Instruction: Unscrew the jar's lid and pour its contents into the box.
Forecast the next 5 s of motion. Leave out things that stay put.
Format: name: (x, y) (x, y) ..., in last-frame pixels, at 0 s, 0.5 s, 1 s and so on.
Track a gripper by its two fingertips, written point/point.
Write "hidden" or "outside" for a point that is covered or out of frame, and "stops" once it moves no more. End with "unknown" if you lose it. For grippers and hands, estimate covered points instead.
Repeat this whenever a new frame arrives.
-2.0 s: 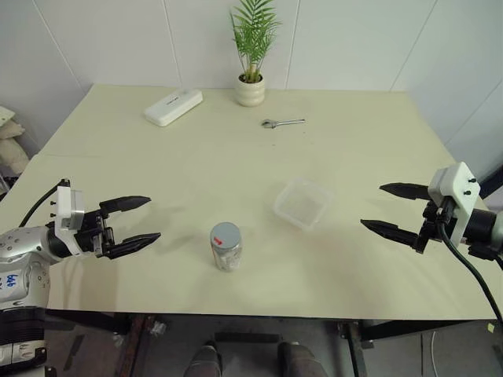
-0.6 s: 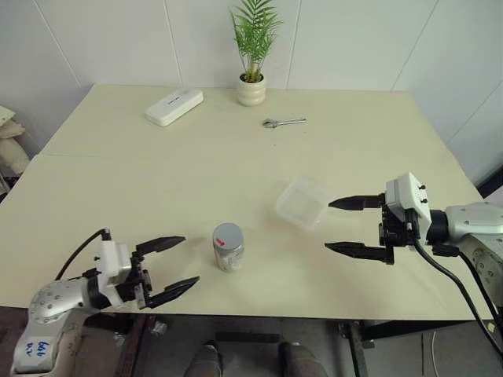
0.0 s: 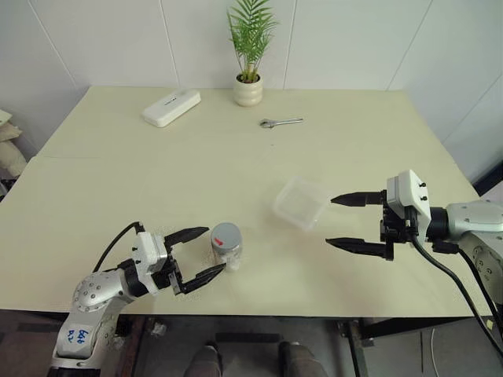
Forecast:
silver jar: (227, 251) (226, 251) (226, 250) (228, 240) (223, 208) (238, 200) (241, 199) (244, 202) (244, 207) (244, 207) (246, 211)
gray lid with red arrow: (226, 237) (225, 237) (224, 236) (226, 224) (219, 190) (238, 179) (240, 178) (243, 180) (243, 184) (243, 184) (245, 189)
left gripper: (209, 229)/(226, 264) (220, 225)/(237, 260) (224, 225)/(237, 251) (224, 223)/(233, 242) (217, 190)/(227, 209) (237, 181)/(243, 200) (240, 180)/(245, 199) (241, 183)/(247, 203) (241, 187)/(247, 207) (242, 188)/(247, 208) (243, 191)/(247, 213)
right gripper: (331, 200)/(325, 240) (332, 199)/(325, 236) (333, 197)/(325, 235) (328, 186)/(318, 224) (299, 149)/(278, 185) (259, 136)/(230, 165) (249, 146)/(219, 173) (248, 156)/(216, 183) (244, 160)/(216, 186) (239, 167)/(219, 189) (237, 172)/(221, 197)

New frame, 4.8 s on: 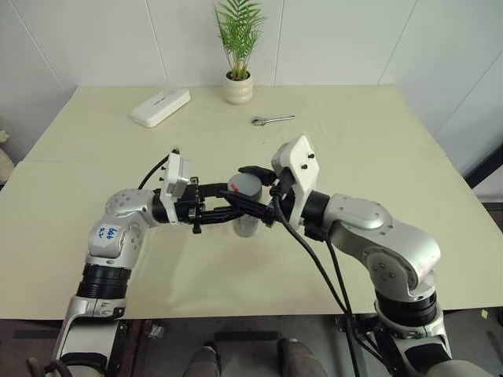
left gripper: (243, 189)/(248, 210) (244, 193)/(247, 217) (245, 194)/(247, 221) (245, 191)/(246, 219) (244, 191)/(245, 218) (243, 192)/(244, 219) (242, 194)/(244, 220) (241, 194)/(243, 220) stops
right gripper: (238, 170)/(219, 192) (235, 176)/(223, 203) (233, 178)/(226, 209) (232, 176)/(224, 213) (231, 175)/(222, 220) (229, 173)/(221, 218) (228, 170)/(220, 215) (226, 165)/(217, 210) (227, 166)/(218, 211) (228, 166)/(219, 213) (221, 164)/(211, 208)

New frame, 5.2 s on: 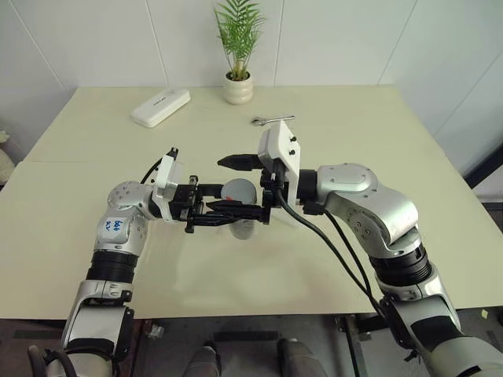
right gripper: (217, 163)/(206, 204) (219, 163)/(207, 204) (237, 165)/(227, 207) (255, 168)/(244, 208) (241, 167)/(231, 210) (216, 162)/(204, 203) (217, 161)/(204, 201) (231, 163)/(219, 204) (248, 167)/(235, 208) (244, 169)/(231, 210) (236, 166)/(224, 207)

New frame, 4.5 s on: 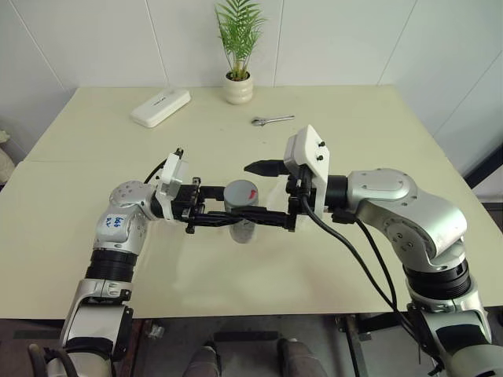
right gripper: (244, 169)/(231, 210) (236, 166)/(224, 207) (229, 163)/(216, 204) (239, 160)/(225, 201) (252, 152)/(237, 193) (265, 145)/(248, 185) (250, 144)/(230, 183) (233, 151)/(210, 188) (229, 158)/(206, 193) (237, 163)/(217, 199) (244, 168)/(227, 204)

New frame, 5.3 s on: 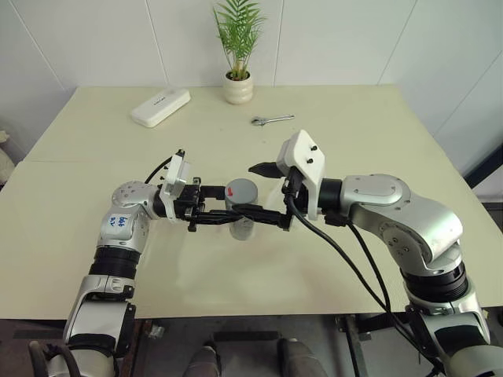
silver jar: (241, 214) (241, 214) (241, 214) (241, 214) (241, 214) (242, 213) (238, 210) (234, 201) (231, 183) (247, 171) (273, 161)
gray lid with red arrow: (241, 192) (241, 193) (241, 193) (241, 193) (241, 193) (241, 191) (278, 169) (322, 177) (369, 224) stops
left gripper: (240, 193)/(244, 216) (240, 193)/(244, 217) (240, 193)/(244, 217) (240, 193)/(244, 217) (240, 193)/(244, 216) (240, 192)/(244, 215) (235, 191)/(240, 213) (231, 183)/(236, 204) (228, 167)/(235, 186) (246, 156)/(251, 173) (276, 149)/(276, 164)
right gripper: (248, 170)/(233, 207) (255, 171)/(239, 209) (248, 176)/(234, 216) (242, 165)/(227, 204) (239, 170)/(227, 205) (237, 175)/(228, 203) (276, 156)/(263, 179) (321, 166)/(307, 183) (364, 214)/(354, 222) (366, 214)/(352, 229) (370, 208)/(351, 235)

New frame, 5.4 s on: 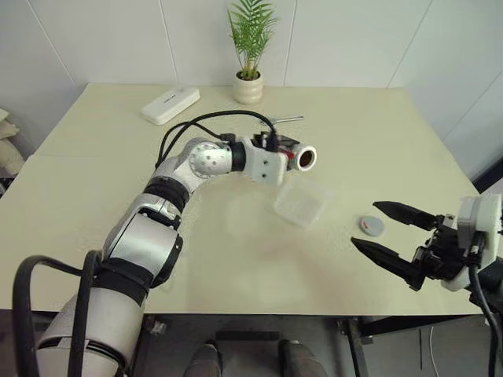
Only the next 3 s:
silver jar: (294, 152) (313, 157) (317, 142) (281, 127) (255, 156) (252, 181) (251, 181)
gray lid with red arrow: (372, 225) (380, 230) (387, 233) (383, 231) (377, 228) stops
left gripper: (299, 144)/(296, 156) (317, 161)/(323, 166) (318, 152)/(325, 148) (280, 129)/(290, 124) (251, 143)/(263, 155) (247, 168)/(262, 185) (246, 167)/(265, 192)
right gripper: (373, 203)/(351, 239) (376, 204)/(351, 238) (369, 202)/(344, 236) (367, 200)/(344, 234) (359, 194)/(341, 228) (353, 193)/(336, 227) (353, 192)/(336, 226)

